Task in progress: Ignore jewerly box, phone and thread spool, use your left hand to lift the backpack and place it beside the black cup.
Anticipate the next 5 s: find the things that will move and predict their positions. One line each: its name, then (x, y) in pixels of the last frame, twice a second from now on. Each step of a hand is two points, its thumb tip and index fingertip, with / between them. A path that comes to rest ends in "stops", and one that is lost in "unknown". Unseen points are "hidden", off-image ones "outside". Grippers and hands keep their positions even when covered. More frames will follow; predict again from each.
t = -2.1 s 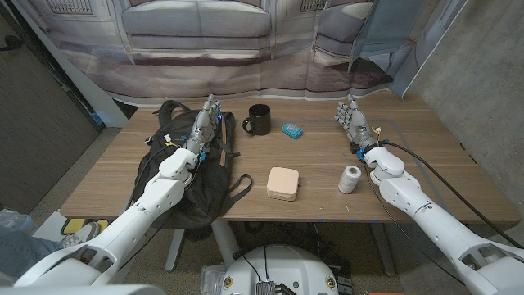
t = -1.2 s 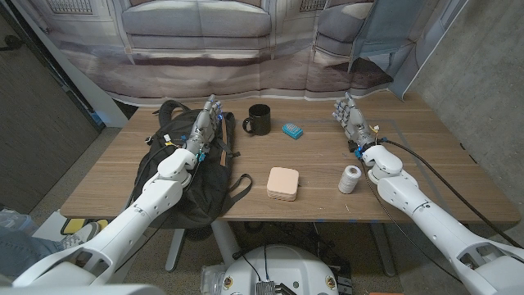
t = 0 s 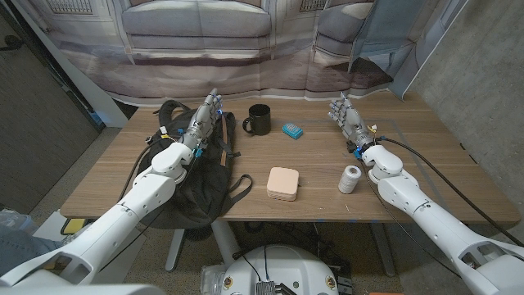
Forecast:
left robot hand: (215, 89)/(220, 97) (214, 86)/(219, 93) (212, 84)/(216, 91) (209, 83)/(214, 90) (207, 85)/(211, 90) (205, 88)/(208, 93) (203, 89)/(204, 96) (198, 90)/(199, 96) (194, 92)/(193, 98) (190, 94)/(188, 99) (185, 95)/(182, 99)

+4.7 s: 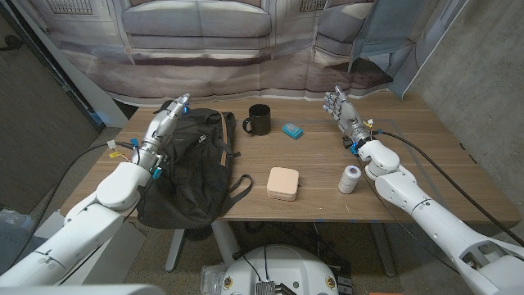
left robot hand: (188, 94)/(185, 99) (182, 96)/(179, 100) (179, 100)/(175, 99) (178, 104)/(172, 100) (179, 107)/(171, 101) (181, 109)/(171, 102) (184, 111)/(172, 102) (187, 112)/(173, 103) (191, 115)/(175, 104) (194, 118)/(177, 106) (197, 122)/(179, 108)

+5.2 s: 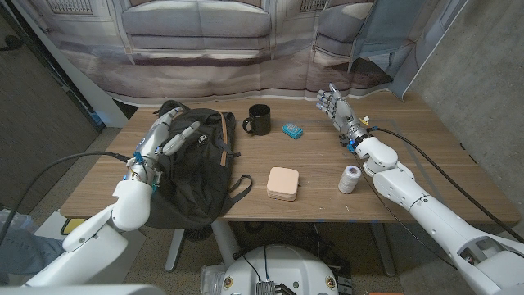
left robot hand: (198, 123)/(180, 109) (198, 125)/(180, 109) (200, 129)/(181, 109) (201, 133)/(178, 114) (204, 137)/(177, 116) (204, 142)/(176, 118) (204, 145)/(178, 120) (207, 148)/(181, 124) (209, 152)/(184, 128) (209, 155)/(185, 131) (210, 159)/(187, 135)

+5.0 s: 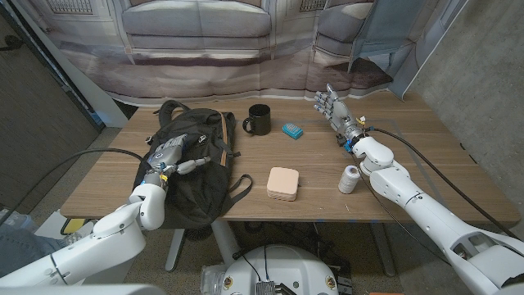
left robot hand: (210, 159)/(187, 135) (210, 162)/(187, 139) (210, 165)/(188, 142) (210, 168)/(191, 145) (210, 170)/(193, 147) (210, 168)/(196, 146) (207, 165)/(198, 145) (201, 163)/(198, 147) (198, 161)/(199, 148) stops

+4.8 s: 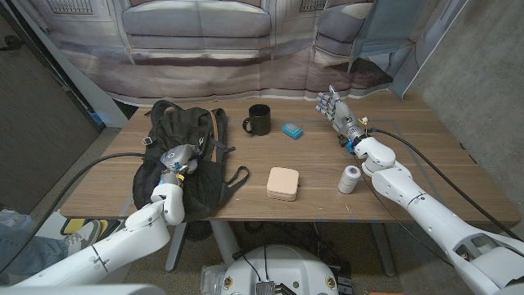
left robot hand: (196, 158)/(199, 151) (195, 155)/(198, 149) (194, 153)/(197, 147) (194, 149)/(196, 144) (193, 146)/(196, 141) (192, 142)/(195, 137) (191, 139)/(194, 134) (190, 135)/(193, 131) (189, 131)/(192, 128) (188, 128)/(191, 124) (187, 123)/(191, 119)

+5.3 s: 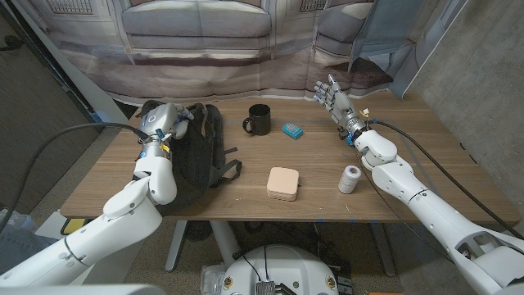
black backpack: (180, 156) (181, 155) (182, 155) (183, 154) (186, 153) (188, 151) (192, 149) (198, 145) (202, 141) (205, 137) (207, 134)
left robot hand: (187, 120)/(191, 116) (189, 115)/(192, 111) (188, 113)/(192, 108) (187, 108)/(192, 104) (187, 103)/(191, 98) (186, 97)/(190, 92) (186, 91)/(190, 86) (184, 84)/(189, 79) (184, 78)/(188, 72) (184, 72)/(188, 66) (184, 68)/(188, 62)

